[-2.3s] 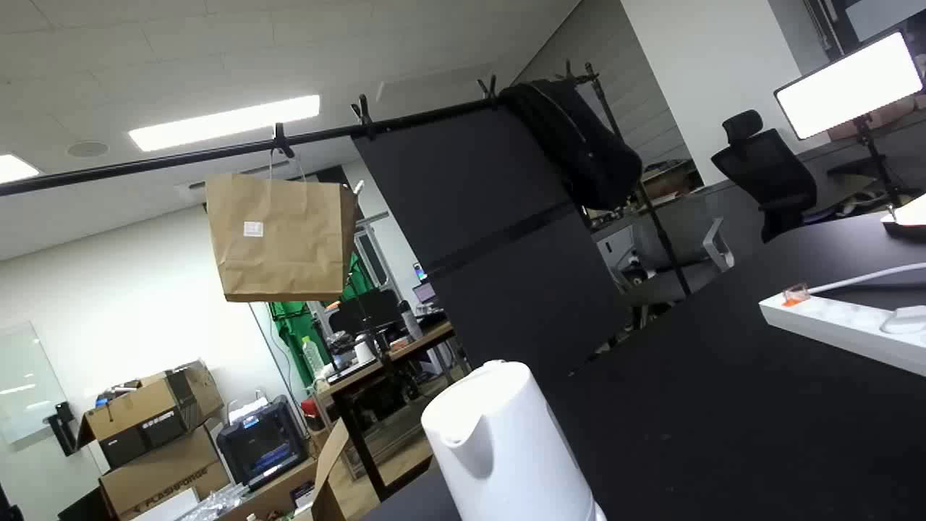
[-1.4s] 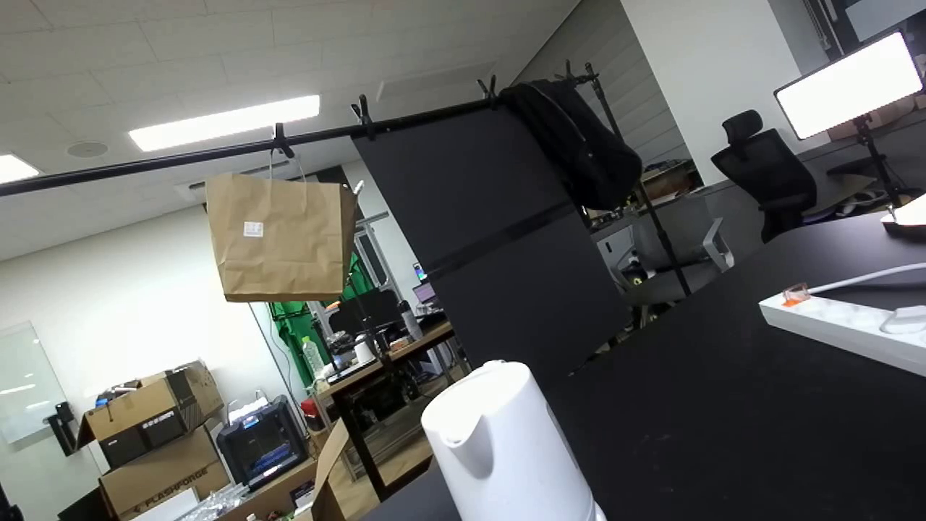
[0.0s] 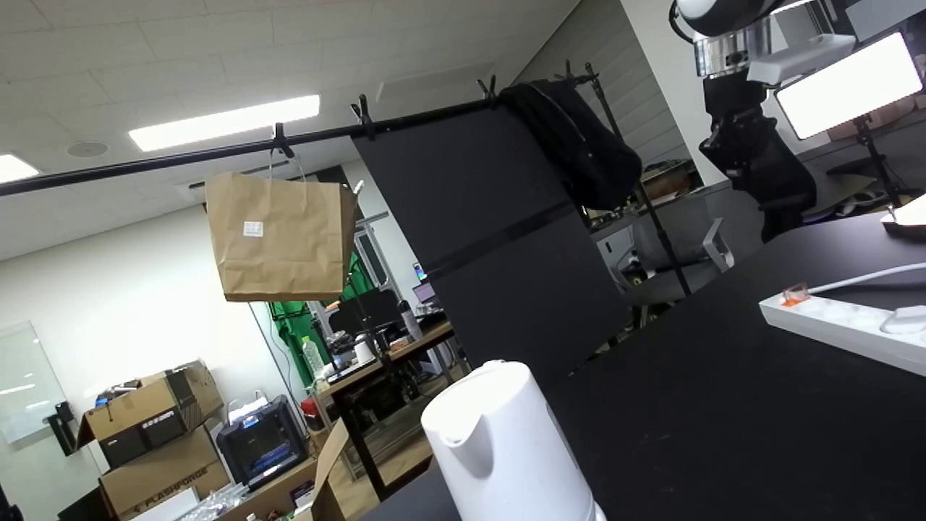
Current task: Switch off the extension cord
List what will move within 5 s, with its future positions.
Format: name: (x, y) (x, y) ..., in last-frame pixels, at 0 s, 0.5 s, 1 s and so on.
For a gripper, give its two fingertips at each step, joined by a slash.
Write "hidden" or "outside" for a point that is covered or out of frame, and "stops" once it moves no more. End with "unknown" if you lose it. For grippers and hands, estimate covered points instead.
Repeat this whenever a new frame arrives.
gripper: (742, 187)/(741, 188) (744, 199)/(744, 199) (744, 200)/(744, 200) (754, 219)/(754, 219) (759, 244)/(758, 244) (767, 239)/(767, 239) (768, 240)/(767, 240) (769, 241)/(768, 242) (777, 254)/(776, 254) (783, 270)/(783, 270) (796, 281)/(795, 281)

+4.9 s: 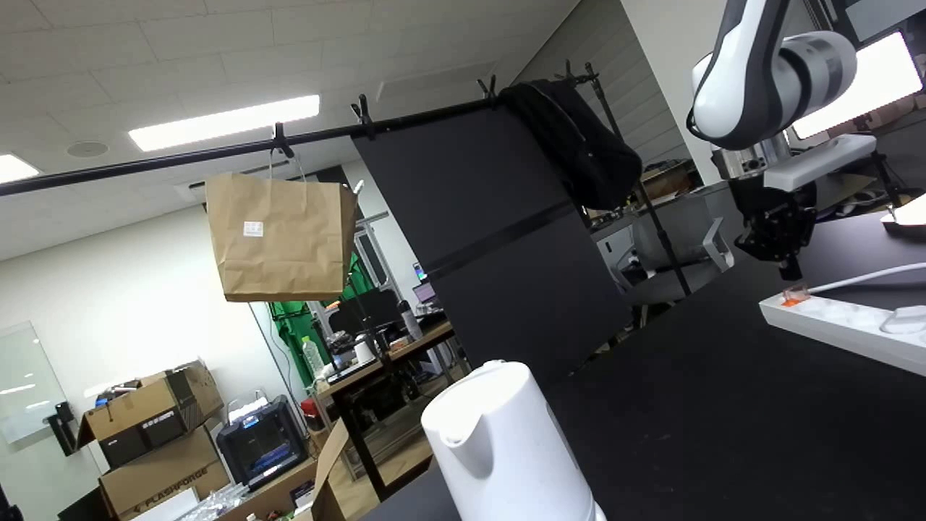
gripper: (793, 278)/(793, 278) (799, 287)/(799, 287) (799, 292)/(799, 292) (799, 296)/(798, 296) (797, 299)/(797, 299) (799, 298)/(799, 298) (801, 297)/(801, 297) (803, 297)/(803, 297) (802, 295)/(802, 295) (789, 295)/(789, 296) (728, 267)/(727, 267)

